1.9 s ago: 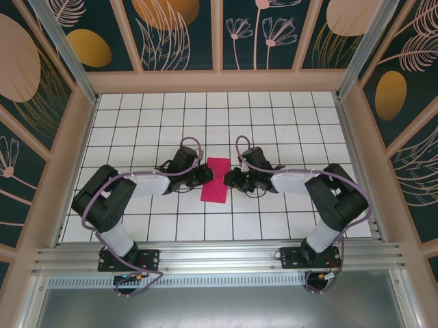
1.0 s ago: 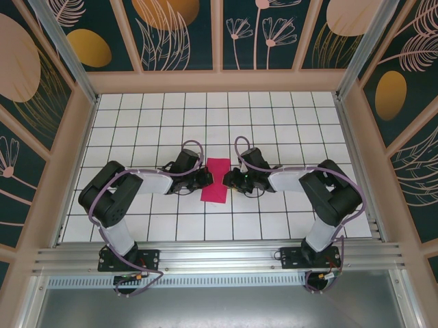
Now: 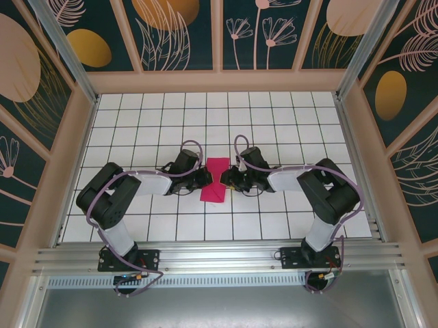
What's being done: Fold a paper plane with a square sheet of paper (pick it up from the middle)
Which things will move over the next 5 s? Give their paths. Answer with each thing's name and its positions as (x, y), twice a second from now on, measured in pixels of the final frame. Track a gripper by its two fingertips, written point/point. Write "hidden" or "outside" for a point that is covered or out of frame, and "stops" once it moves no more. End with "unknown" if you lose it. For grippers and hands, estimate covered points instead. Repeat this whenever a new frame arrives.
red paper sheet: (215, 180) (216, 178) (217, 176) (223, 177) (228, 179) (234, 181) (229, 181) (229, 181) (229, 181) (227, 183) (224, 185)
robot's left gripper: (211, 180)/(211, 179) (209, 180)/(210, 179) (203, 170)/(204, 169) (181, 165)/(184, 164) (171, 169)/(175, 166) (160, 175)/(163, 172) (172, 175)/(176, 172) (216, 167)/(218, 167) (215, 172)/(218, 171) (215, 174)/(217, 173) (214, 176)/(217, 175)
robot's right gripper: (221, 181)/(226, 184) (219, 181)/(222, 183) (223, 178)/(224, 179) (248, 162)/(249, 163) (256, 171)/(257, 170) (228, 183)/(232, 182) (228, 167)/(237, 168) (246, 173)/(251, 175) (240, 181)/(244, 183) (237, 187)/(240, 189) (231, 192)/(235, 194)

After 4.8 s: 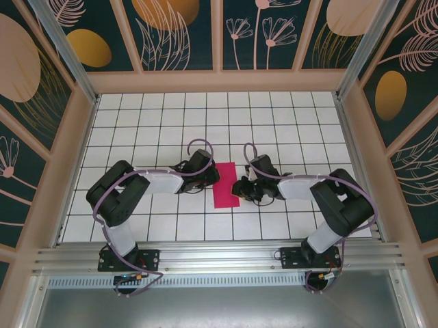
robot's left gripper: (214, 176)/(217, 176) (214, 172)/(216, 172) (215, 176)/(216, 176) (214, 178)/(214, 177) (214, 178)/(214, 177) (214, 178)/(215, 178) (214, 178)/(215, 178) (216, 175)/(219, 174) (216, 188)/(218, 188) (214, 189)/(217, 188) (212, 191)/(215, 190)
robot's right gripper: (232, 192)/(236, 194) (236, 181)/(241, 184) (236, 183)/(242, 187) (234, 185)/(241, 189) (232, 185)/(239, 189) (232, 185)/(238, 189) (230, 183)/(236, 186) (235, 186)/(241, 189) (233, 193)/(240, 197) stops

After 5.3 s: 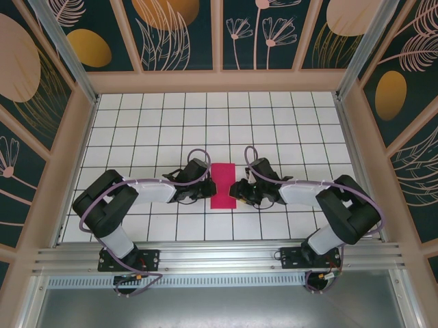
robot's left gripper: (212, 191)/(215, 190) (212, 191)/(215, 190) (212, 191)/(215, 190) (213, 191)/(215, 190) (213, 191)/(215, 190) (213, 190)/(215, 190) (215, 193)/(225, 195) (227, 200)/(239, 207) (223, 198)/(228, 201) (224, 196)/(225, 196) (227, 199)/(228, 199)
robot's right gripper: (230, 194)/(237, 197) (230, 194)/(237, 197) (231, 195)/(238, 199) (229, 196)/(236, 199) (226, 188)/(233, 191) (230, 183)/(234, 185) (231, 183)/(232, 184) (230, 183)/(232, 184) (230, 184)/(232, 185) (230, 183)/(233, 185) (235, 170)/(238, 172)

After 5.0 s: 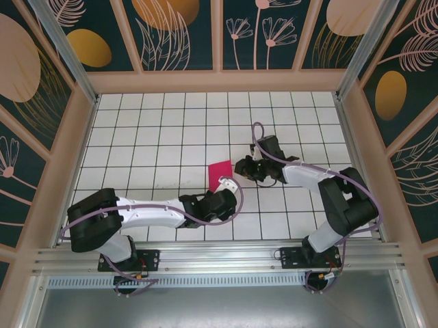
robot's left gripper: (227, 199)/(228, 199) (228, 199)/(228, 199) (228, 199)/(229, 199) (223, 199)/(224, 199) (219, 196)/(219, 196) (214, 193)/(215, 193) stops
robot's right gripper: (235, 170)/(238, 172) (227, 169)/(229, 170) (222, 173)/(224, 174) stops

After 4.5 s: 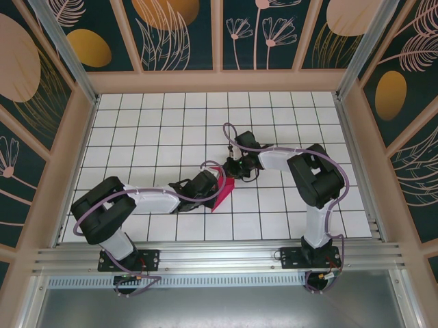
robot's right gripper: (223, 175)/(225, 176) (223, 175)/(225, 176) (223, 175)/(225, 176) (223, 175)/(225, 176) (231, 179)/(233, 179) (224, 188)/(226, 188) (226, 191)/(228, 191) (228, 181)/(230, 181) (231, 185)/(233, 186) (228, 188)/(229, 188) (222, 193)/(223, 194)

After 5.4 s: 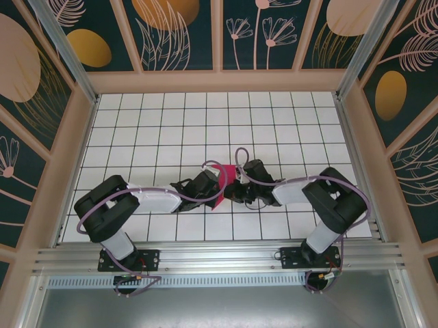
robot's right gripper: (223, 195)/(224, 195) (223, 199)/(225, 199) (220, 199)/(221, 199) (217, 198)/(218, 199) (219, 194)/(220, 195) (223, 174)/(224, 174) (223, 175)/(225, 175) (223, 175)/(225, 175) (223, 175)/(225, 175) (223, 175)/(225, 175) (229, 179)/(230, 179)

